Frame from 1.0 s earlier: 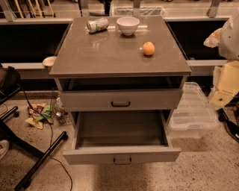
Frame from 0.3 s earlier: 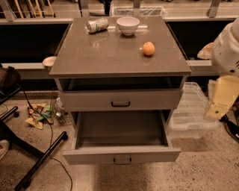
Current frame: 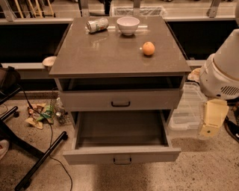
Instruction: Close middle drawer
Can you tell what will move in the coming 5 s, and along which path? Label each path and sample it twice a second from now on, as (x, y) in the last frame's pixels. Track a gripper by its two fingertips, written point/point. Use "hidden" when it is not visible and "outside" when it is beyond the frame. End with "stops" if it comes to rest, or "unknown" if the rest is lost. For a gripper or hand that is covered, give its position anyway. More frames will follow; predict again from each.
robot gripper: (188, 78)/(202, 137) (184, 83)/(197, 141) (173, 99)/(184, 154) (168, 107)/(176, 159) (162, 115)/(168, 165) (157, 124)/(160, 171) (156, 135)/(157, 179) (155, 147)/(156, 183) (155, 162)/(155, 179) (156, 166)/(156, 175) (156, 168)/(155, 172)

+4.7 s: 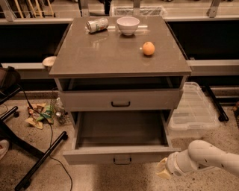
gray drawer with black handle: (121, 137) (121, 137) (121, 137) (121, 136) (121, 135) (121, 133) (121, 130) (121, 127) (121, 123) (121, 119) (121, 118)
robot gripper: (157, 168)/(156, 173) (155, 168)/(155, 172) (154, 166)/(154, 168) (152, 162)/(152, 164) (152, 160)/(152, 163) (152, 155)/(153, 158) (153, 149)/(154, 159) (155, 142)/(156, 162) (157, 135)/(158, 166) (154, 134)/(152, 157) (152, 135)/(151, 150)

